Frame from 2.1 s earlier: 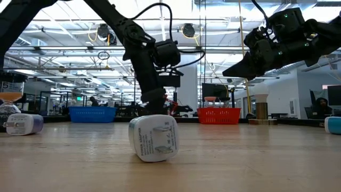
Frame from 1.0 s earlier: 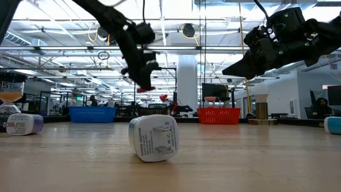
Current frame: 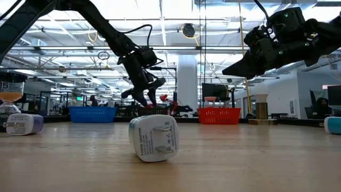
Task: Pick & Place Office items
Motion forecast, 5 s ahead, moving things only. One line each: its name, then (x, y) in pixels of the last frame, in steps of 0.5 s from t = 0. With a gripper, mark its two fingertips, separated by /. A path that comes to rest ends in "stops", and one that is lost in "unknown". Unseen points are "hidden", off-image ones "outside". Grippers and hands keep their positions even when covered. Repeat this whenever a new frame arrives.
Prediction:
robot's left gripper: (150, 109)/(156, 107) (149, 106)/(159, 104) (150, 104)/(153, 105) (152, 110)/(152, 110) (149, 109)/(149, 109) (165, 82)/(165, 82) (158, 69)/(158, 69) (146, 66)/(145, 66) (129, 73)/(129, 73) (125, 81)/(121, 81) (135, 74)/(132, 72)
robot's right gripper: (223, 69)/(223, 69) (223, 69)/(223, 69) (223, 70)/(223, 70) (223, 70)/(223, 70) (223, 70)/(223, 70) (223, 70)/(223, 70) (219, 52)/(219, 52) (228, 80)/(228, 80) (236, 67)/(236, 67) (239, 65)/(238, 65) (273, 75)/(272, 76)

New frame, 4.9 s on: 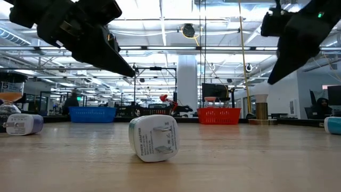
teal and white USB charger: (335, 125) (335, 125) (335, 125) (334, 125) (328, 125) (323, 125) (320, 125) (315, 123) (320, 124) (326, 125) (326, 125)
robot's left gripper: (134, 74)/(131, 72) (130, 70)/(125, 68) (129, 70)/(124, 68) (128, 70)/(124, 68) (135, 82)/(132, 81) (145, 105)/(145, 103) (151, 97)/(150, 96) stops
robot's right gripper: (271, 80)/(271, 81) (297, 83)/(296, 83) outside outside (340, 132)/outside (339, 126)/outside (320, 116)/(335, 114) (297, 121)/(306, 118) (308, 119)/(320, 117) (324, 119)/(336, 113) (331, 118)/outside

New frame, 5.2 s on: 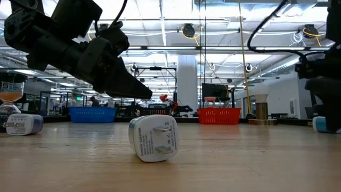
teal and white USB charger: (326, 125) (308, 118) (239, 90) (205, 75) (201, 66) (199, 68) (161, 89) (123, 110) (106, 118) (102, 120) (102, 121)
robot's left gripper: (151, 96)/(151, 94) (155, 99)/(156, 96) (178, 79)/(181, 65) (184, 83)/(197, 57) (200, 81)/(211, 62) (204, 76)/(210, 66) (136, 95)/(139, 93) (115, 118)/(115, 120) (100, 122)/(98, 124) (95, 123)/(92, 127) (90, 94)/(87, 94)
robot's right gripper: (334, 125)/outside (321, 123)/(327, 121) (232, 91)/(233, 89) (206, 81)/(207, 77) (202, 72)/(203, 68) (202, 72)/(202, 68) (205, 72)/(207, 65) (204, 70)/(204, 68) stops

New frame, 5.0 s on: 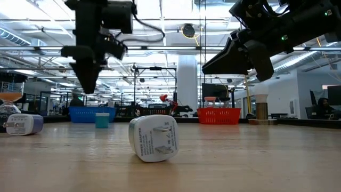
teal and white USB charger: (102, 121) (102, 121) (102, 121) (102, 121) (102, 121) (102, 121) (105, 108) (106, 97) (101, 104) hidden hidden
robot's left gripper: (90, 94)/(87, 94) (106, 90)/(106, 90) (108, 97)/(105, 97) (107, 109)/(102, 112) (101, 116)/(97, 119) (103, 119)/(99, 122) (104, 103)/(103, 104) (101, 91)/(106, 92) (100, 106)/(105, 107) (97, 109)/(102, 109) (97, 109)/(102, 110)

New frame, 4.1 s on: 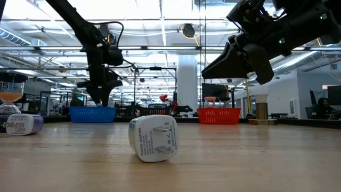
robot's left gripper: (100, 107)/(105, 108) (94, 109)/(99, 110) (97, 110)/(102, 110) (97, 110)/(102, 111) (98, 117)/(103, 118) (94, 112)/(103, 114) (98, 100)/(103, 101) (123, 77)/(123, 76) (132, 66)/(132, 66) stops
robot's right gripper: (204, 75)/(204, 73) (204, 75)/(204, 73) (204, 75)/(204, 73) (204, 75)/(204, 73) (204, 75)/(204, 73) (204, 75)/(204, 73) (204, 75)/(204, 73) (202, 78)/(203, 77) (208, 80)/(208, 80) (255, 86)/(255, 86) outside/(337, 94)

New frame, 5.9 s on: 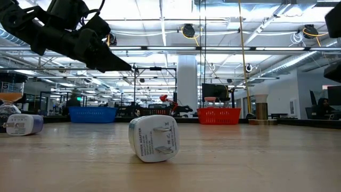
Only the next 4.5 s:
small blue box: hidden hidden hidden (258, 122) (251, 125) (244, 129) (232, 130) (228, 130) (224, 130) (217, 130)
robot's right gripper: outside outside outside (265, 100)/(265, 100) (242, 102)/(242, 103) (250, 113)/(234, 106) (258, 132)/(236, 126) (242, 126)/(227, 119) (238, 127)/(211, 114) (231, 127)/(210, 117)

